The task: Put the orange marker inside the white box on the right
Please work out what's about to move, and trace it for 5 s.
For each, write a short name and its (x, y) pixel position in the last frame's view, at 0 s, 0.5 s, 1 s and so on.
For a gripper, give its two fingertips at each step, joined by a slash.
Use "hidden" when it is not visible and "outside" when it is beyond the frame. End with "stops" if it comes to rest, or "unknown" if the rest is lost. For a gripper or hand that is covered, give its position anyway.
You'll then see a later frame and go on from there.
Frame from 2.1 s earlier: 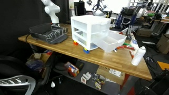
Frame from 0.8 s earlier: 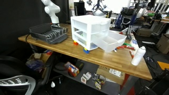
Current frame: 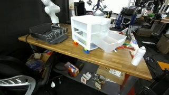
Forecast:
gripper: (155, 11)/(141, 12) (152, 16)/(138, 17) (148, 31)/(135, 31) (147, 36)/(135, 35) (146, 37)/(135, 37) (142, 47)/(132, 46) (141, 52)/(131, 50) (138, 52)/(128, 50) (137, 54)/(128, 53) (137, 54)/(127, 53) (137, 56)/(126, 54)

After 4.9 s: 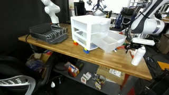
orange marker: (132, 55) (132, 55) (132, 55) (132, 55) (132, 55) (132, 55) (132, 55) (131, 54) (131, 46) (126, 35) (124, 32)
gripper: (137, 56)/(126, 54) (136, 55)/(126, 53) (138, 56)/(127, 54) (137, 56)/(127, 55) (138, 57)/(127, 55) (136, 57)/(128, 56) (133, 57)/(131, 57) (133, 57)/(131, 57) (132, 48)/(130, 48) (126, 35)/(124, 34) (124, 33)/(123, 32)

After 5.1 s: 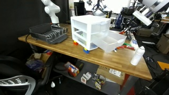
orange marker: (124, 32) (123, 30) (119, 30) (116, 29) (116, 30) (116, 31) (117, 32) (118, 33) (119, 34) hidden hidden
gripper: (124, 33)/(123, 32) (124, 31)/(123, 30) (118, 32)/(117, 30) (115, 31)/(114, 30) (115, 32)/(114, 30) (114, 33)/(113, 32) (115, 34)/(114, 33) (115, 37)/(114, 36) (117, 38)/(116, 35) (119, 36)/(117, 30) (122, 36)/(118, 31)

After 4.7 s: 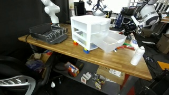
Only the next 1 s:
gripper: (119, 35)/(117, 30) (124, 37)/(120, 32) (127, 40)/(122, 34)

